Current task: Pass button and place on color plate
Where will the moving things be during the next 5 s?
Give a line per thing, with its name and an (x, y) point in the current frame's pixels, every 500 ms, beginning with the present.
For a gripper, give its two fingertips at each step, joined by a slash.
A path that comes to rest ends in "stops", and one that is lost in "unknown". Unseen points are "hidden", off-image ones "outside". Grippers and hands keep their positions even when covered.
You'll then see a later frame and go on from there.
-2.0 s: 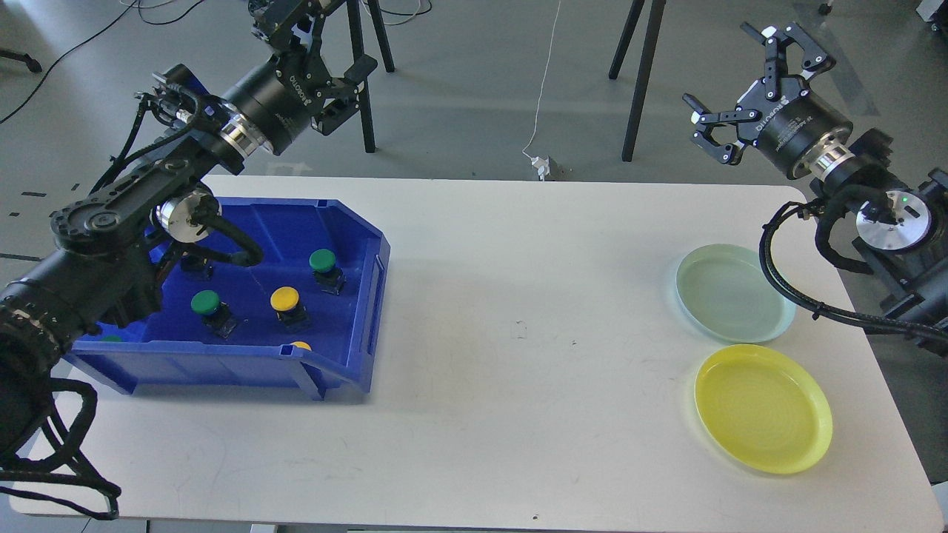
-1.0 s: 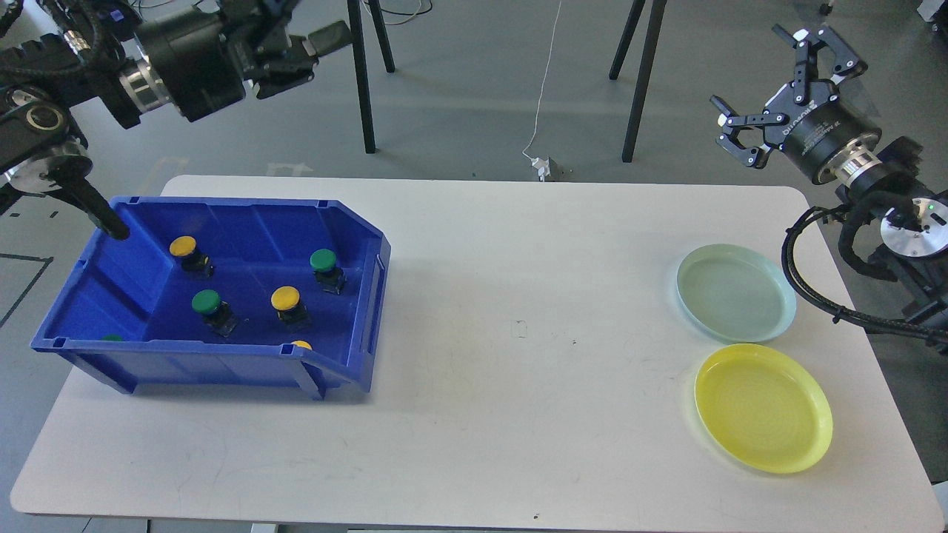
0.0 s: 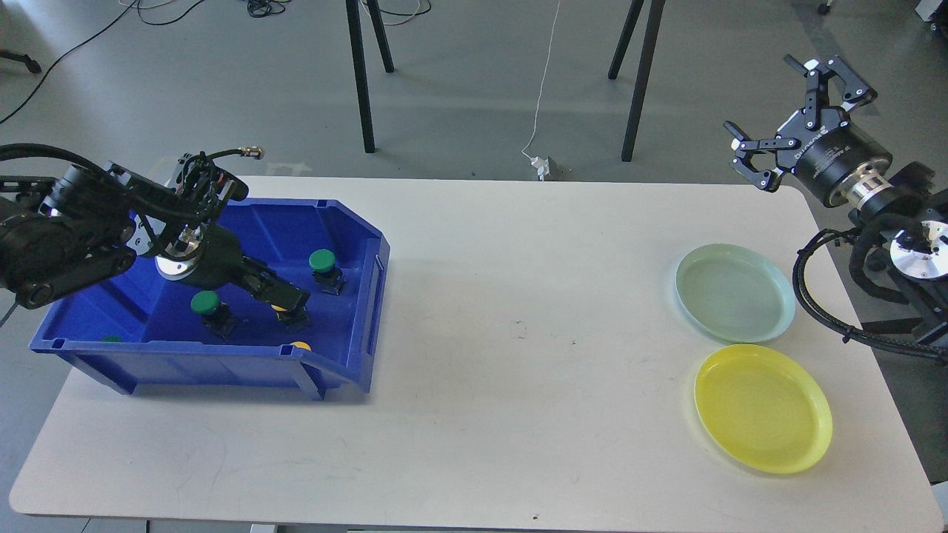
yellow push button: (289, 306) (289, 306) (289, 306) (289, 306) (290, 297) (319, 239) (484, 101) (556, 123) (563, 121) stops
robot's left gripper: (295, 296)/(253, 270) (301, 306)/(260, 282) (304, 307)/(277, 291) (291, 304)/(284, 300) (292, 292)/(289, 290) (286, 206)/(282, 205) (454, 83)/(453, 88) (529, 114)/(528, 119) (538, 112)/(537, 118) stops
robot's right gripper: (786, 59)/(730, 119) (785, 68)/(729, 127) (784, 72)/(729, 131) (784, 79)/(729, 137) (784, 80)/(730, 138) (782, 83)/(728, 141) (785, 87)/(733, 156) (711, 103)/(665, 178) (616, 81)/(578, 159) (600, 81)/(565, 159) (595, 72)/(563, 149)

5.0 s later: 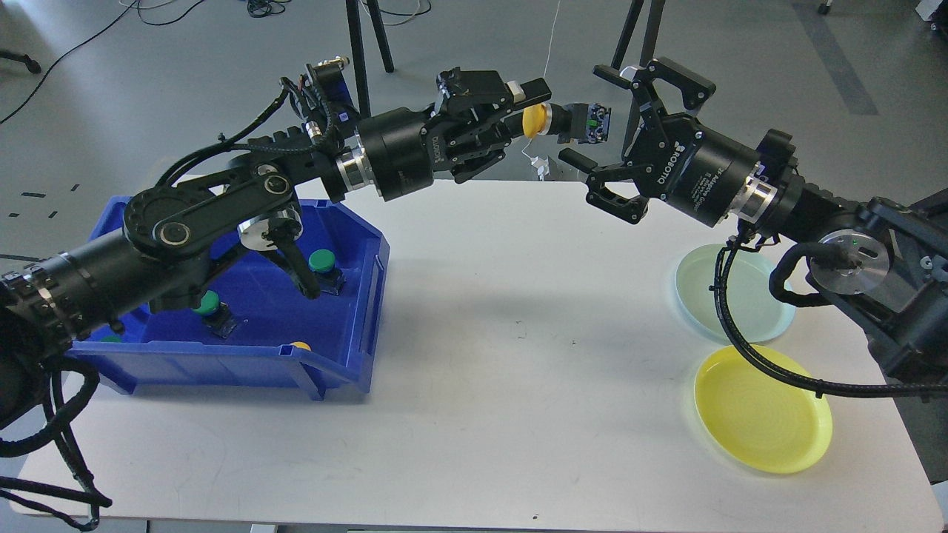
yellow push button: (567, 123) (567, 123) (570, 127) (625, 164) (725, 212) (854, 354) (799, 397) (757, 365) stops
robot's left gripper: (540, 112)/(539, 117) (540, 111)/(539, 117) (541, 110)/(538, 123) (537, 92)/(529, 136) (536, 92)/(529, 137) (536, 92)/(529, 137) (537, 94)/(530, 139) (537, 94)/(530, 139) (510, 75)/(507, 124) (275, 219)/(243, 221) (221, 298)/(180, 285)
robot's right gripper: (594, 72)/(563, 149) (569, 97)/(553, 142) (562, 115)/(559, 123) (586, 122)/(584, 127) (696, 174)/(696, 175) (842, 330)/(842, 331) (794, 365)/(782, 384) (809, 344)/(775, 396) (803, 309)/(760, 361) (828, 109)/(766, 170) (820, 129)/(761, 189)

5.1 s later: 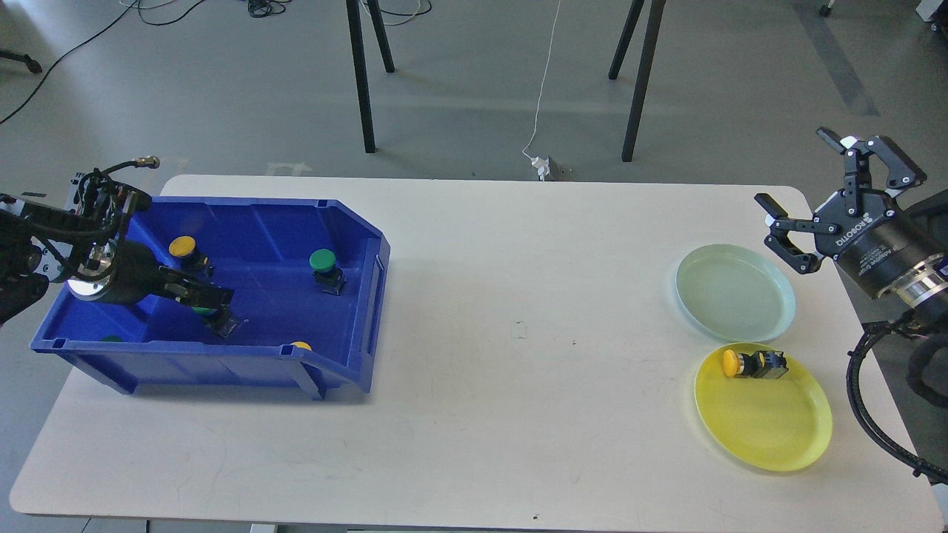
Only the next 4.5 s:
green push button: (212, 312) (215, 314) (234, 282) (332, 140) (486, 127) (487, 125) (484, 116) (524, 118) (697, 170) (728, 291)
robot's left gripper: (219, 297)/(179, 283) (214, 314)/(181, 303) (202, 308)/(202, 308) (311, 110)/(311, 110) (462, 139)/(462, 139) (461, 137)/(461, 137) (460, 134)/(460, 134) (447, 109)/(448, 155) stops
robot's right gripper: (820, 131)/(761, 191) (817, 138)/(759, 198) (817, 151)/(761, 209) (809, 138)/(754, 200) (614, 126)/(582, 193) (517, 97)/(491, 159) (495, 112)/(495, 113) (515, 109)/(515, 109) (718, 196)/(718, 196) (757, 264)/(717, 309)

